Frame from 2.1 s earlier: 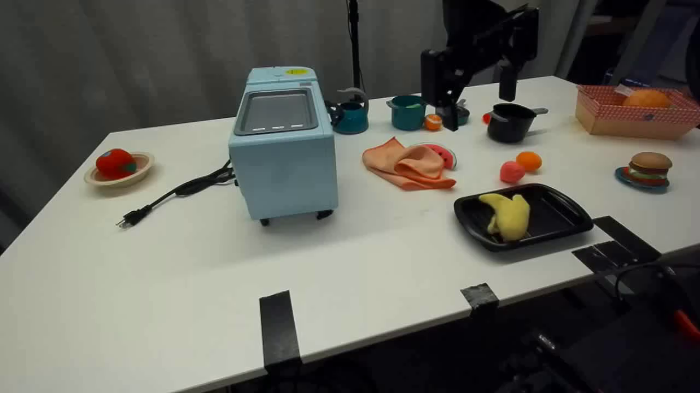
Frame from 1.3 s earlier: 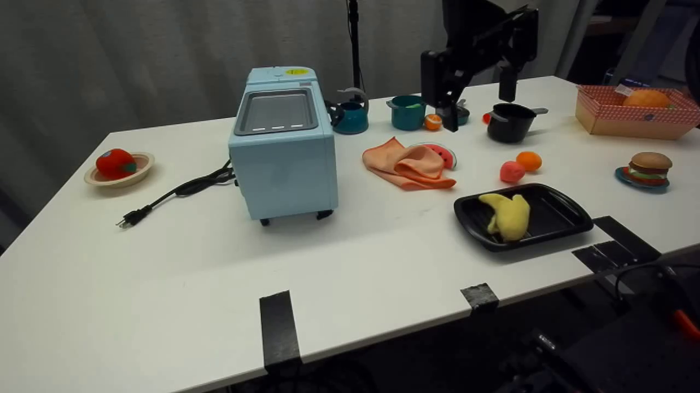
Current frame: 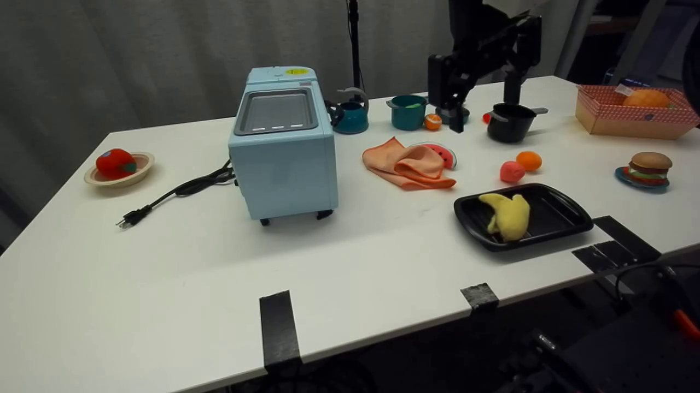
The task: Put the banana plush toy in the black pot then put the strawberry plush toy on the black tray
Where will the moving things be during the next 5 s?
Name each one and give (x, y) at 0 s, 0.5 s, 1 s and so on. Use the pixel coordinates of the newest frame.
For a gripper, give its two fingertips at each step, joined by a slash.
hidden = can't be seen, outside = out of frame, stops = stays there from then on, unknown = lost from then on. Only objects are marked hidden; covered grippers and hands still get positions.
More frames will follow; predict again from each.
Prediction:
banana plush toy: (506, 216) (506, 216) (506, 216) (506, 216) (506, 216) (507, 216) (508, 216) (505, 200) (506, 141) (510, 120) (515, 105)
gripper: (510, 103)/(460, 128) (515, 114)/(470, 133) (496, 141)/(455, 151) (499, 171)/(459, 180) (516, 194)/(477, 202) (533, 211)/(494, 219) (527, 229)/(499, 236) (517, 216)/(510, 217) (517, 157)/(511, 157) (518, 118)/(513, 118) (524, 109)/(519, 110)

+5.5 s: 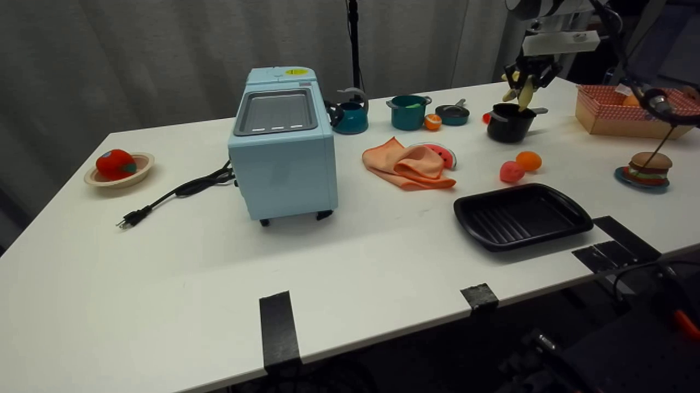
banana plush toy: (520, 91) (515, 98) (511, 105) (507, 110) (507, 110) (507, 110) hidden hidden hidden hidden hidden
gripper: (525, 101)/(520, 101) (520, 101)/(504, 101) (520, 96)/(488, 96) (509, 99)/(478, 101) (507, 115)/(476, 117) (507, 139)/(476, 142) (515, 151)/(483, 156) (520, 160)/(490, 168) (524, 164)/(495, 175) (518, 175)/(499, 182) (508, 173)/(502, 175)

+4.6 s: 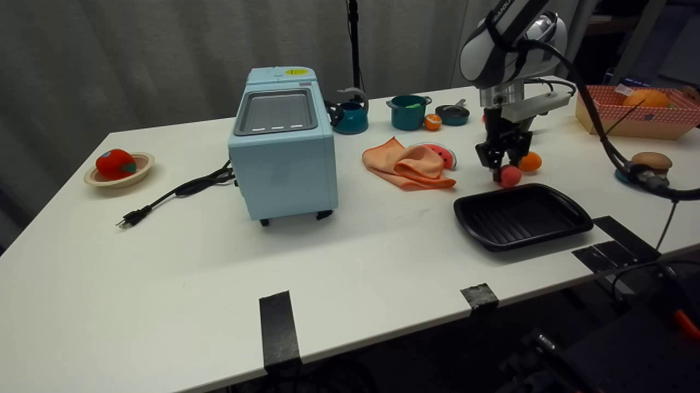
strawberry plush toy: (509, 176) (505, 163) (504, 137) (507, 130) (502, 156) (489, 185) (489, 203) (489, 220) stops
gripper: (515, 176)/(499, 182) (507, 170)/(502, 172) (504, 135)/(500, 136) (511, 130)/(507, 132) (499, 159)/(495, 161) (488, 186)/(484, 189) (502, 185)/(485, 196) (511, 172)/(484, 189) (514, 153)/(485, 168) (516, 131)/(484, 142) (524, 107)/(489, 115)

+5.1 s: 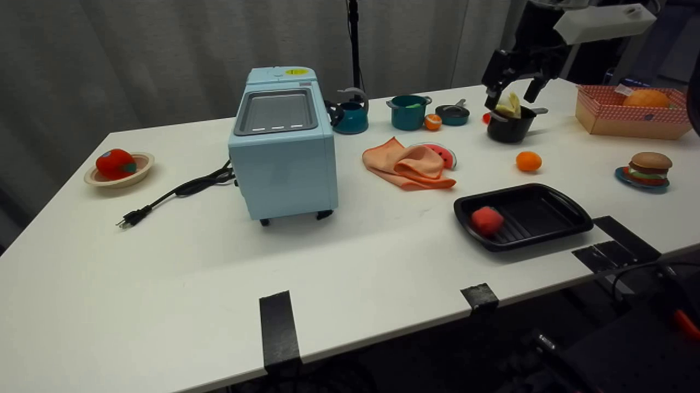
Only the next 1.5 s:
gripper: (527, 101)/(491, 109) (533, 82)/(496, 89) stops

